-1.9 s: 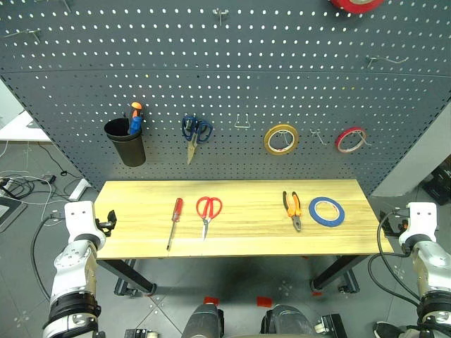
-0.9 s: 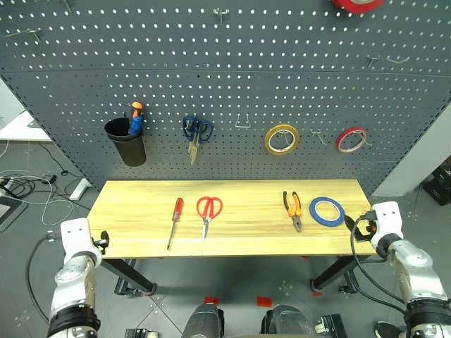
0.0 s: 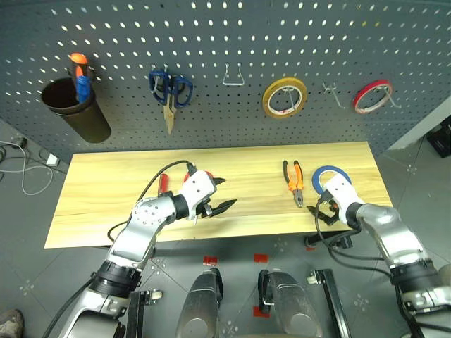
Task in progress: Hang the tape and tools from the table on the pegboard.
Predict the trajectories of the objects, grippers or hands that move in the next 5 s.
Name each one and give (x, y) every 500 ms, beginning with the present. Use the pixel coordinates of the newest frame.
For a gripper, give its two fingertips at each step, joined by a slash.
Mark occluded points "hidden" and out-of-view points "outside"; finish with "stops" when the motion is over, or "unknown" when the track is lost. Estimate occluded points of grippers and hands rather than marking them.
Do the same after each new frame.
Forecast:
blue tape roll: (332, 182) (333, 175) (354, 181) (357, 106) (337, 102) (332, 102) (332, 99) (329, 101) (337, 102) stops
orange-handled pliers: (295, 182) (296, 176) (304, 178) (297, 175) (295, 175) (296, 175) (296, 174) (280, 145) (245, 79) (227, 32) (224, 22)
red-handled scissors: (198, 193) (194, 187) (203, 184) (198, 187) stops
red-handled screwdriver: (161, 201) (156, 196) (165, 193) (159, 194) stops
left gripper: (237, 200)/(226, 180) (251, 209)/(244, 185) (258, 201)/(247, 176) (267, 146)/(249, 125) (247, 168)/(232, 146) (217, 196)/(207, 174) (205, 209)/(197, 185) (199, 202)/(189, 181) (178, 188)/(161, 171) (180, 166)/(161, 151) (194, 151)/(174, 135)
right gripper: (307, 206)/(328, 192) (323, 182)/(334, 176) (346, 197)/(353, 189) (328, 131)/(337, 123) (304, 157)/(328, 141) (288, 174)/(316, 165) (287, 178)/(305, 177) (278, 155)/(287, 154) (244, 99)/(253, 96) (225, 54)/(235, 51) (222, 43)/(231, 40)

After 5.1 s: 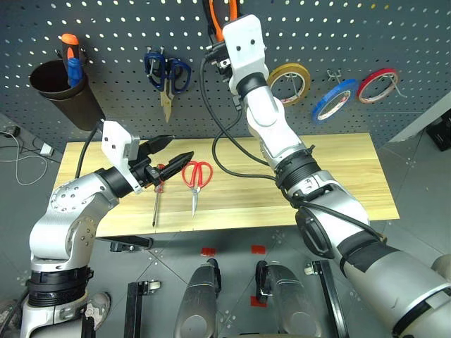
orange-handled pliers: (225, 27) (237, 40) (234, 46) (239, 50) (237, 54) (235, 55) (236, 55) (234, 55) (228, 55) (231, 55) (232, 56)
red-handled scissors: (196, 184) (197, 183) (196, 184) (199, 184) (197, 185) (186, 165) (162, 111) (158, 101) (162, 99) stops
red-handled screwdriver: (157, 194) (159, 193) (158, 193) (161, 193) (162, 195) (160, 196) (160, 196) (159, 196) (154, 198) (157, 197) (130, 180)
left gripper: (195, 151)/(175, 136) (196, 165)/(175, 155) (199, 190)/(175, 186) (202, 193)/(180, 192) (195, 193)/(189, 192) (184, 176)/(179, 175) (159, 130)/(154, 130) (155, 120)/(149, 118) (183, 158)/(149, 156) (169, 183)/(142, 182) (145, 175)/(124, 175)
right gripper: (222, 48)/(231, 45) (230, 90)/(242, 83) (224, 160)/(242, 144) (218, 197)/(237, 175) (224, 195)/(243, 173) (228, 180)/(251, 156) (230, 149)/(264, 126) (238, 133)/(270, 112) (235, 147)/(268, 128) (210, 185)/(234, 160) (199, 191)/(221, 163)

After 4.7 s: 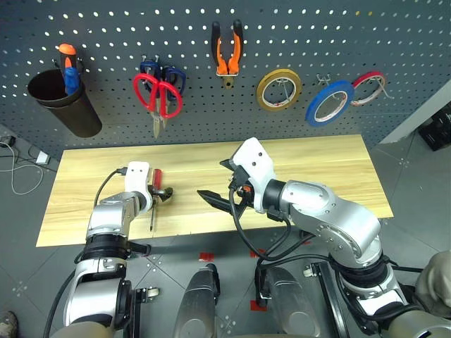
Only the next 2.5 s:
blue tape roll: (330, 104) (330, 107) (331, 110) (331, 112) (323, 110) (324, 110)
orange-handled pliers: (228, 55) (234, 56) (241, 58) (243, 61) (232, 61) (231, 62)
red-handled scissors: (158, 101) (166, 101) (173, 100) (174, 99) (164, 101) (162, 102)
red-handled screwdriver: (155, 197) (114, 168) (73, 139) (34, 38) (15, 31) (39, 62)
left gripper: (172, 190)/(146, 189) (127, 165)/(110, 165) (82, 141)/(74, 142) (44, 26)/(34, 28) (22, 18)/(12, 22) (38, 29)/(15, 49)
right gripper: (197, 191)/(219, 163) (200, 192)/(222, 163) (204, 193)/(224, 163) (196, 169)/(222, 140) (190, 157)/(220, 131) (187, 149)/(217, 124)

